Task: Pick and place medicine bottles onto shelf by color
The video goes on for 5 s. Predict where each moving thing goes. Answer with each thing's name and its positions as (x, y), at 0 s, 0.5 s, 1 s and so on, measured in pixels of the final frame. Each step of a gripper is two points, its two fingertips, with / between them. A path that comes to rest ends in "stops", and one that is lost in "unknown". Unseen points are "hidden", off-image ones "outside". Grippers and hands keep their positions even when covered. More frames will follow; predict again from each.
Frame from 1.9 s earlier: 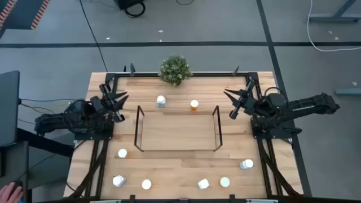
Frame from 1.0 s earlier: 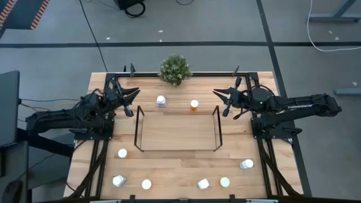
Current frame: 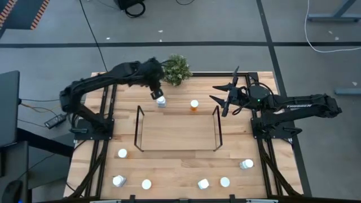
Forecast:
white medicine bottle: (161, 101) (161, 101) (161, 101) (161, 101) (161, 101) hidden hidden hidden hidden (154, 118) (154, 119)
robot's left gripper: (159, 80)/(161, 84) (162, 91)/(163, 101) (160, 95)/(161, 103) (162, 95)/(163, 104) (161, 96)/(162, 104) (160, 98)/(161, 103) (159, 97)/(160, 103) (160, 116)/(160, 123) (155, 116)/(156, 123) (151, 112)/(153, 119) (152, 114)/(153, 123)

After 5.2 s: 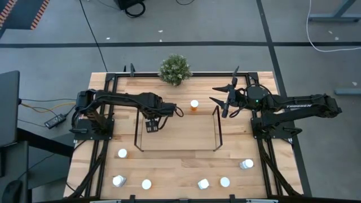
robot's left gripper: (150, 112)/(151, 122) (152, 117)/(153, 127) (155, 139)/(156, 150) (151, 168)/(149, 180) (151, 180)/(147, 193) (150, 179)/(146, 191) (150, 177)/(146, 191) (150, 178)/(146, 190) (150, 178)/(147, 187) (151, 167)/(150, 176) (155, 147)/(154, 156)

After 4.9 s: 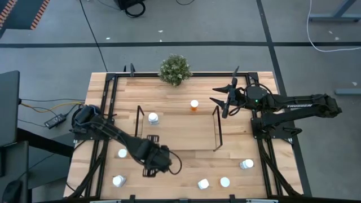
robot's left gripper: (155, 152)/(155, 161) (156, 138)/(156, 147) (157, 138)/(157, 147) (155, 137)/(154, 146) (153, 135)/(153, 145) (153, 134)/(153, 145) (153, 132)/(154, 146) (170, 145)/(170, 159) (189, 137)/(188, 149) (185, 129)/(184, 141) (179, 126)/(179, 138)
robot's right gripper: (209, 97)/(212, 89) (209, 98)/(212, 89) (209, 98)/(212, 89) (210, 98)/(212, 89) (209, 98)/(212, 90) (209, 98)/(212, 90) (209, 99)/(212, 90) (209, 100)/(212, 91) (203, 121)/(203, 110) (198, 138)/(197, 128) (195, 162)/(193, 152)

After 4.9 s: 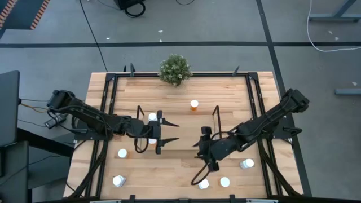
white medicine bottle: (203, 184) hidden hidden hidden hidden hidden hidden hidden hidden hidden (172, 119)
robot's left gripper: (179, 126)/(179, 138) (180, 130)/(179, 142) (167, 146)/(163, 159) (164, 145)/(162, 158) (164, 146)/(162, 158) (164, 146)/(162, 158) (164, 146)/(162, 158) (163, 148)/(160, 160) (153, 155)/(149, 166) stops
robot's right gripper: (195, 157)/(193, 147) (197, 177)/(195, 167) (204, 187)/(202, 174) (207, 190)/(206, 174) (205, 187)/(204, 172) (203, 188)/(201, 175) (203, 185)/(202, 177) (192, 171)/(191, 162) (178, 137)/(178, 129) (171, 125)/(171, 117) (172, 121)/(172, 114)

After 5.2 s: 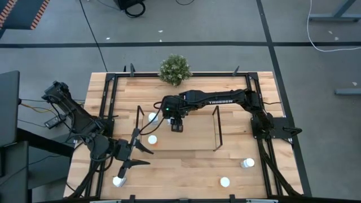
robot's right gripper: (172, 122)/(172, 115) (173, 124)/(174, 117) (172, 124)/(173, 117) (174, 125)/(174, 116) (185, 122)/(186, 111) (206, 141)/(207, 130) (219, 159)/(222, 147) (243, 159)/(248, 149) (248, 168)/(253, 159) stops

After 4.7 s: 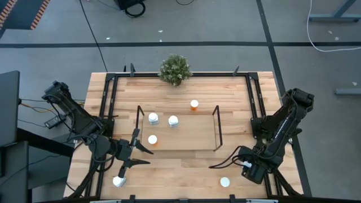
white medicine bottle: (247, 164) (247, 164) (247, 164) (247, 164) (244, 167) (230, 173) (208, 170) (194, 151) (187, 142) hidden hidden
robot's right gripper: (247, 169)/(253, 157) (248, 167)/(254, 156) (249, 168)/(254, 157) (250, 165)/(253, 159) (249, 174)/(251, 167) (236, 176)/(237, 168) (212, 173)/(212, 165) (198, 151)/(198, 143) (186, 138)/(186, 129) (191, 123)/(192, 115) (194, 120)/(196, 113)

